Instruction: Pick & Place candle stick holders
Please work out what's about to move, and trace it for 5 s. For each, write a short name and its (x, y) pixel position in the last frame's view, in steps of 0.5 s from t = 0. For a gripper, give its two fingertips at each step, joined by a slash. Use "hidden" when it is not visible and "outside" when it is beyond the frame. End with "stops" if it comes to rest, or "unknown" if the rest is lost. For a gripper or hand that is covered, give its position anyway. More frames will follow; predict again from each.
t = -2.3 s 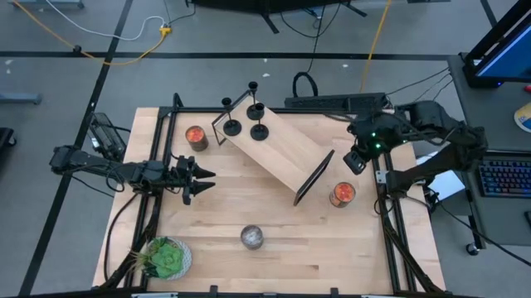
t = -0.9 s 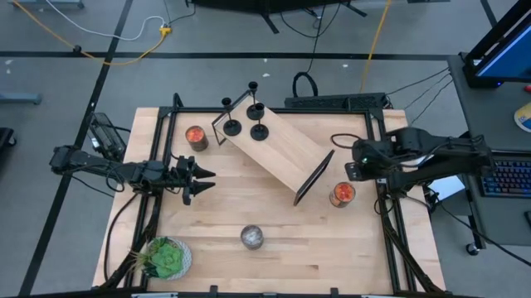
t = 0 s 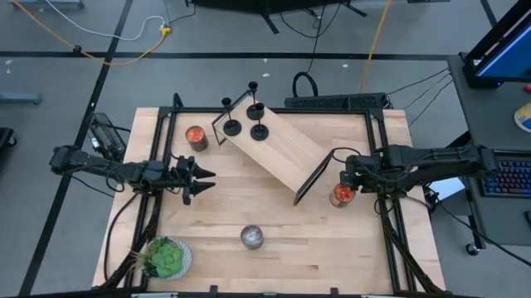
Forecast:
orange candle in labeled glass jar: (342, 195) (342, 195) (342, 195) (340, 195) (340, 199) (340, 211) (325, 220) (304, 214) (301, 181) (300, 164) (299, 163)
robot's right gripper: (353, 190)/(362, 192) (352, 192)/(361, 194) (354, 193)/(357, 193) (356, 193)/(356, 193) (353, 196)/(353, 196) (355, 208)/(355, 208) (337, 217)/(337, 217) (315, 209)/(315, 209) (311, 171)/(311, 171) (310, 157)/(310, 157) (306, 153)/(306, 153)

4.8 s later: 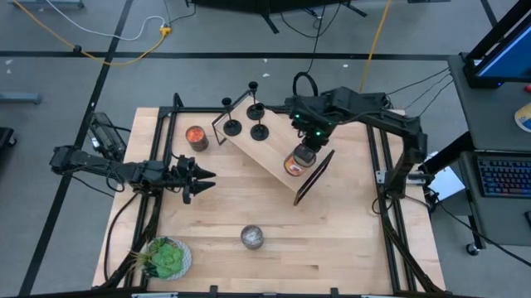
orange candle in labeled glass jar: (300, 161) (298, 165) (297, 170) (296, 170) (296, 171) (296, 172) (295, 172) (294, 172) (296, 169) (295, 167) (294, 165)
robot's right gripper: (308, 151)/(308, 151) (306, 154)/(306, 154) (305, 158)/(305, 158) (304, 157)/(304, 157) (305, 160)/(305, 160) (303, 159)/(303, 159) (300, 162)/(301, 161) (301, 158)/(301, 158) (301, 158)/(301, 157) (301, 155)/(301, 155) (298, 154)/(299, 154)

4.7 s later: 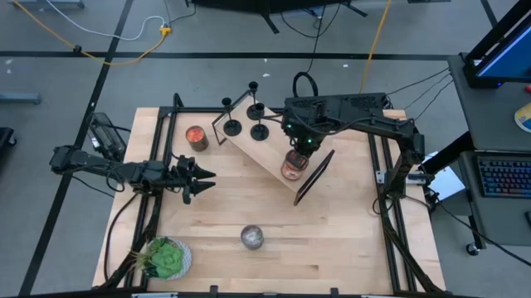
robot's left gripper: (216, 175)/(215, 184) (216, 175)/(215, 184) (216, 176)/(215, 184) (216, 175)/(215, 184) (216, 175)/(215, 184) (216, 175)/(215, 184) (216, 175)/(215, 184) (216, 175)/(215, 184) (216, 175)/(215, 184) (216, 176)/(215, 182) (211, 156)/(212, 162)
robot's right gripper: (300, 154)/(301, 154) (298, 154)/(299, 154) (297, 154)/(299, 153) (297, 154)/(299, 152) (296, 153)/(298, 151) (285, 156)/(286, 154) (281, 162)/(283, 160) (285, 168)/(286, 166) (288, 162)/(289, 160) (310, 145)/(312, 142) (332, 150)/(333, 148)

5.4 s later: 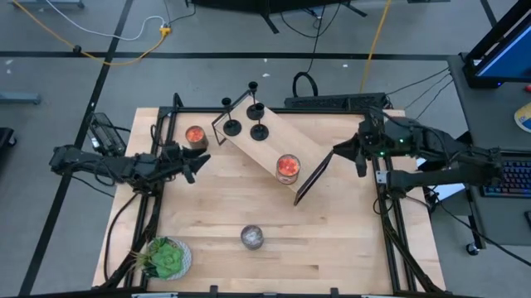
orange candle in dark glass jar: (197, 138) (197, 138) (197, 138) (197, 138) (197, 138) (197, 138) (197, 137) (197, 135) (195, 142) (192, 156) (202, 165)
robot's left gripper: (207, 149)/(211, 155) (198, 141)/(204, 146) (188, 142)/(198, 143) (181, 139)/(191, 136) (183, 136)/(192, 132) (181, 138)/(191, 134) (182, 139)/(191, 136) (185, 138)/(185, 137) (183, 141)/(183, 141) (181, 152)/(181, 152) (191, 159)/(191, 159)
robot's right gripper: (332, 150)/(333, 148) (339, 149)/(339, 146) (337, 150)/(336, 148) (337, 150)/(336, 148) (337, 150)/(336, 148) (337, 150)/(336, 148) (337, 150)/(336, 148) (337, 150)/(336, 148) (337, 150)/(336, 148) (336, 148)/(336, 146) (320, 153)/(319, 150)

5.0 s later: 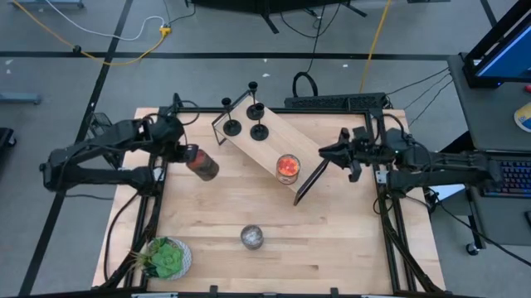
orange candle in dark glass jar: (202, 165) (224, 171) (241, 179) (250, 183) (252, 182) (252, 183) (252, 183) (251, 183) (252, 181) (253, 180) (256, 175)
robot's left gripper: (191, 159)/(191, 159) (212, 157)/(212, 157) (230, 167)/(230, 167) (240, 170)/(240, 170) (242, 168)/(242, 168) (242, 168)/(242, 168) (245, 167)/(245, 167) (247, 165)/(247, 165) (250, 164)/(250, 164) stops
robot's right gripper: (320, 153)/(319, 150) (312, 154)/(311, 151) (297, 173)/(296, 169) (281, 188)/(278, 180) (268, 193)/(265, 172) (254, 192)/(254, 169) (251, 190)/(252, 168) (246, 190)/(246, 168) (238, 190)/(239, 169) (239, 192)/(239, 171) (242, 189)/(243, 168)

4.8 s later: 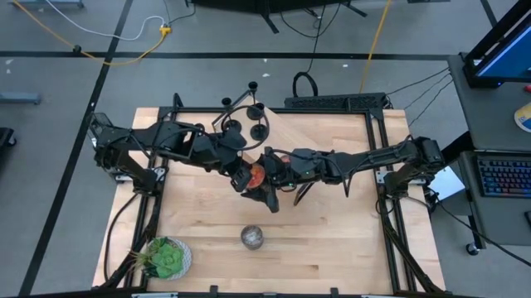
orange candle in dark glass jar: (254, 179) (260, 171) (287, 142) (310, 128) (312, 134) (305, 140) (307, 141) (309, 146) (311, 150) stops
robot's left gripper: (250, 165)/(252, 166) (247, 157)/(251, 163) (233, 147)/(238, 153) (239, 152)/(244, 158) (248, 154)/(253, 159) (245, 157)/(250, 161) (238, 158)/(242, 161) stops
robot's right gripper: (240, 191)/(241, 170) (243, 188)/(245, 167) (273, 146)/(282, 125) (298, 133)/(308, 115) (296, 136)/(305, 122) (291, 142)/(300, 128) (292, 144)/(301, 130) (295, 147)/(304, 133) (295, 151)/(303, 137) (297, 150)/(305, 135) (296, 147)/(303, 132)

